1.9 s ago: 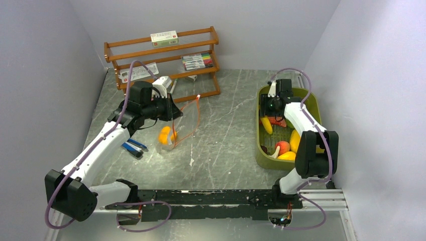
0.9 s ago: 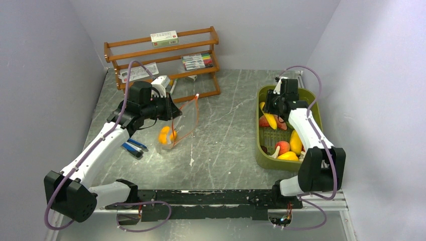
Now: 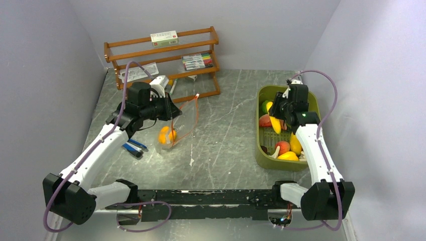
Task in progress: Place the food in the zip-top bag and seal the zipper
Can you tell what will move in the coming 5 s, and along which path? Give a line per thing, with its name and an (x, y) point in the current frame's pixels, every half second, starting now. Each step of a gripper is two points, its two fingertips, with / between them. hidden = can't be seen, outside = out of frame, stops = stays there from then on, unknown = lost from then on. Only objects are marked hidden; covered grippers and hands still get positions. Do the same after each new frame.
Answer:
yellow banana: (274, 119) (261, 108) (231, 111) (206, 121) (198, 125) (193, 125) (191, 121) (187, 122) (188, 125) (179, 129) (178, 129)
robot's right gripper: (271, 110)/(277, 112) (264, 97)/(270, 98) (235, 99)/(239, 101) (206, 112)/(210, 115) (194, 121)/(198, 125) (194, 117)/(198, 122) (193, 111)/(196, 117) (188, 110)/(192, 117) (187, 109)/(193, 119) (189, 111)/(192, 119) (188, 109)/(194, 115)

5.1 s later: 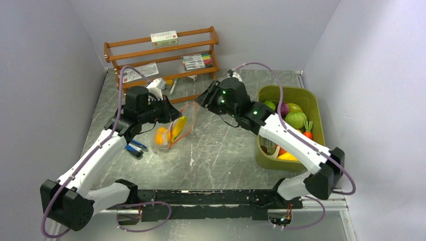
purple onion: (282, 110) hidden (282, 110) (282, 110) (282, 110) (282, 110) (282, 109) (281, 107) (262, 98) (222, 103) (194, 114)
robot's right gripper: (196, 99)/(204, 103) (253, 89)/(264, 92) (282, 101)/(295, 104) (282, 104)/(295, 107) (278, 106)/(292, 108) (278, 107)/(290, 109) (279, 106)/(290, 108) (279, 104)/(290, 108) (260, 93)/(272, 96) (214, 100)/(224, 102) (190, 111)/(199, 114)

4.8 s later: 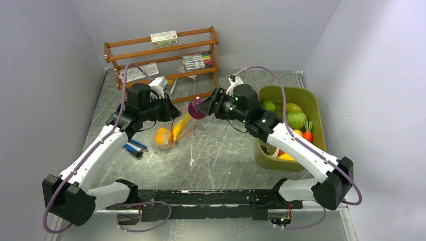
purple onion: (198, 109) (188, 119) (187, 122) (178, 131) stops
robot's right gripper: (197, 106)/(207, 109) (188, 115)/(197, 118) (185, 116)/(197, 119) (188, 113)/(199, 116) (196, 115)/(206, 117) (236, 92)/(248, 93) (273, 101)/(287, 103) (267, 104)/(282, 106) (264, 104)/(280, 106) (262, 107)/(276, 108) (263, 108)/(275, 108)

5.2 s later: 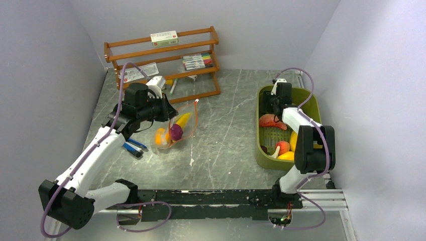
small green lime: hidden (274, 107) hidden (228, 103) (215, 107) (187, 116) (181, 131) (175, 137) (171, 138) stops
robot's right gripper: (264, 107)/(275, 107) (268, 106)/(280, 108) (276, 102)/(289, 106) (248, 99)/(261, 100) (204, 112)/(215, 110) (180, 119)/(192, 116) (177, 122)/(192, 119) (176, 121)/(192, 118) (188, 110)/(206, 106) (226, 98)/(243, 95) (267, 98)/(285, 103)

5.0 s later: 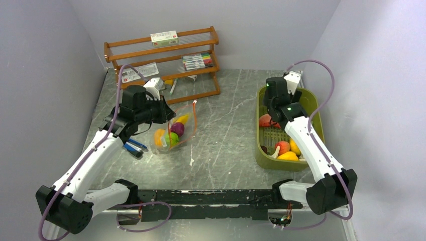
pale green cabbage: hidden hidden (296, 120) (296, 120) (296, 120) (295, 119) (295, 116) (294, 110) (293, 105) (267, 102) (225, 107)
robot's right gripper: (272, 99)/(289, 105) (292, 106)/(305, 118) (296, 111)/(306, 125) (295, 112)/(302, 124) (296, 113)/(302, 123) (296, 114)/(302, 123) (296, 113)/(303, 122) (297, 110)/(304, 119) (294, 99)/(302, 107) (272, 98)/(280, 103) (218, 107)/(227, 108)

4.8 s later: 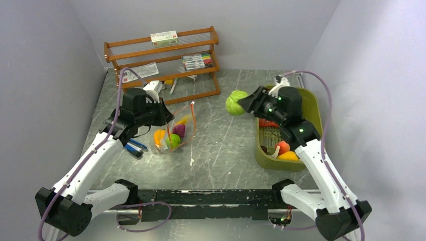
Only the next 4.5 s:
clear zip-top bag with orange zipper: (174, 130) (173, 130) (172, 130) (172, 130) (176, 134) (175, 133) (178, 130) (184, 125) (187, 123) (187, 124)
yellow banana: (178, 125) hidden hidden hidden (172, 125) (172, 122) (175, 124) (181, 131) (184, 134) hidden
purple onion: (178, 130) hidden hidden hidden (175, 128) (174, 127) (180, 128) (191, 130) (197, 131) (198, 132)
small green lime: (173, 140) (172, 140) (172, 139) (171, 139) (170, 144) (169, 143) (177, 141) (189, 139) (195, 139) (194, 141)
pale green cabbage: (238, 103) (204, 114) (181, 122) (178, 126) (186, 136) (183, 133) (183, 129) (184, 124) stops
orange bell pepper: (161, 138) (161, 138) (160, 138) (160, 138) (157, 139) (155, 139) (163, 139) (177, 141) (184, 142) (183, 143)
robot's left gripper: (173, 116)/(174, 117) (173, 114)/(174, 114) (172, 114)/(173, 114) (171, 113)/(173, 113) (171, 113)/(172, 113) (171, 113)/(173, 113) (171, 113)/(173, 113) (169, 110)/(170, 110) (166, 109)/(168, 109) (162, 112)/(173, 112)
robot's right gripper: (240, 101)/(249, 104) (186, 117)/(195, 116) (182, 120)/(192, 119) (179, 125)/(190, 125) (178, 117)/(195, 116) (192, 128)/(201, 127) (195, 133)/(204, 132) (193, 117)/(194, 117) (189, 117)/(189, 117) (189, 117)/(190, 117)

